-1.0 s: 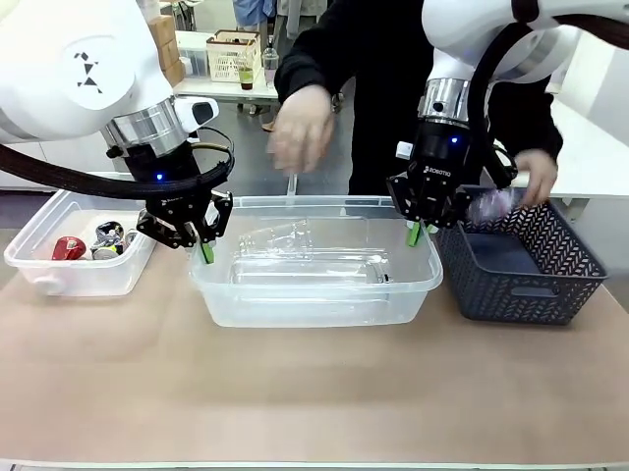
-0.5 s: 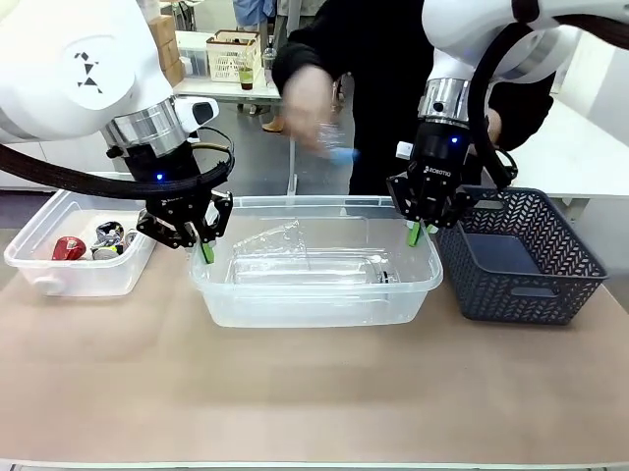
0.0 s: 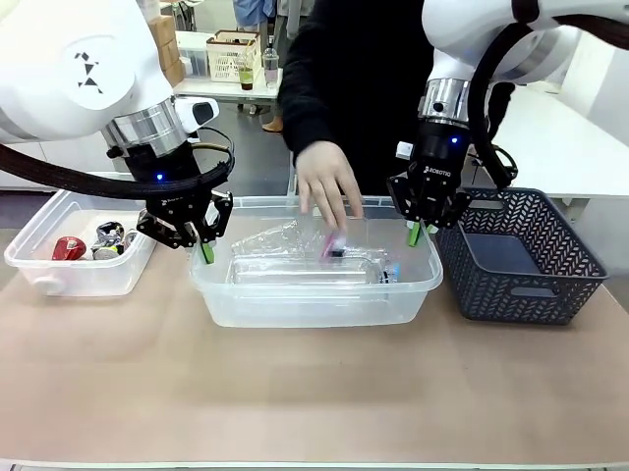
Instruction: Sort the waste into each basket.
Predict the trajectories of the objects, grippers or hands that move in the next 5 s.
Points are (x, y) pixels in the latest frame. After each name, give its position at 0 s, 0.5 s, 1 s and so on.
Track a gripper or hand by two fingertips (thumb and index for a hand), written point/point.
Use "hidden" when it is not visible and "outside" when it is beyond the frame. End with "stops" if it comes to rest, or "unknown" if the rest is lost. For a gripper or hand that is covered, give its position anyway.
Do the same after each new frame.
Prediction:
clear plastic bin: (316, 261) (316, 261) (315, 260) (311, 245) (306, 222) (307, 224) stops
plastic bottle with blue cap: (336, 248) (340, 253) (340, 257) (335, 242) (328, 213) stops
clear plastic cup: (267, 246) (265, 247) (264, 246) (263, 233) (264, 209) stops
clear bottle with dark neck ring: (310, 272) (310, 274) (309, 273) (305, 254) (300, 224) (301, 225) stops
hand on the left: (360, 216)/(343, 232) (249, 177)/(258, 195) (231, 164)/(236, 199) (232, 163)/(237, 203) (239, 169)/(239, 209) (242, 172)/(240, 211) (241, 173)/(240, 211) (235, 178)/(239, 213) (238, 177)/(241, 212) stops
hand on the right: outside (358, 143)/(356, 154) (379, 148)/(355, 194) (372, 165)/(354, 210) (363, 170)/(361, 209) (364, 173)/(363, 211) (363, 173)/(363, 211) (361, 175)/(363, 212) (363, 176)/(365, 212) stops
robot's left gripper: (212, 260)/(209, 261) (212, 260)/(209, 261) (212, 260)/(209, 261) (214, 229)/(212, 230) (222, 223)/(219, 223) (222, 222)/(219, 223) (233, 218)/(207, 224) (230, 182)/(186, 195) (212, 169)/(164, 189) (214, 187)/(167, 208) (213, 181)/(166, 202)
robot's right gripper: (415, 247)/(411, 247) (415, 247)/(411, 247) (415, 247)/(411, 247) (400, 222)/(397, 222) (388, 212)/(385, 211) (389, 210)/(386, 210) (402, 210)/(373, 204) (413, 177)/(381, 164) (430, 193)/(391, 175) (427, 206)/(390, 188) (428, 205)/(390, 186)

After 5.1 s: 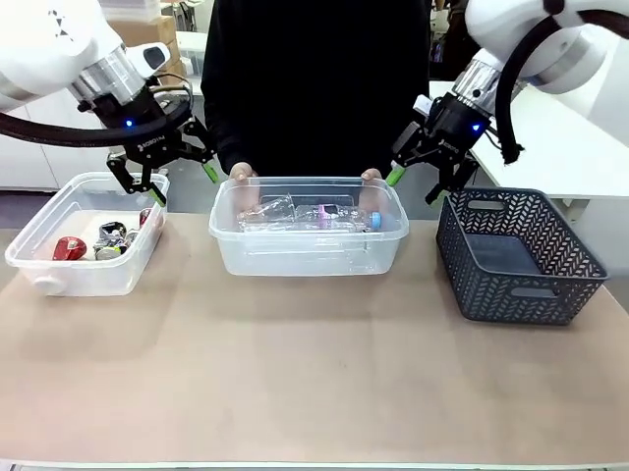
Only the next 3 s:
clear plastic bin: (309, 227) (310, 207) (306, 181) (231, 220) (212, 233) stops
plastic bottle with blue cap: (330, 218) (330, 199) (326, 174) (254, 224) (235, 240) stops
clear plastic cup: (267, 213) (271, 196) (282, 166) (242, 187) (232, 196) stops
clear bottle with dark neck ring: (303, 229) (304, 210) (295, 182) (217, 216) (199, 227) stops
hand on the left: (241, 177)/(245, 212) (246, 160)/(249, 195) (241, 136)/(234, 162) (225, 162)/(215, 168) outside outside outside
hand on the right: (367, 177)/(368, 212) (366, 160)/(366, 196) (373, 145)/(371, 188) (294, 172)/(294, 212) (321, 195)/(323, 222) (380, 215)/(383, 228) outside
robot's left gripper: (214, 180)/(167, 202) (157, 76)/(136, 137) (50, 58)/(66, 136) (71, 45)/(81, 124) stops
robot's right gripper: (427, 204)/(390, 184) (530, 159)/(545, 92) (601, 155)/outside (595, 145)/outside stops

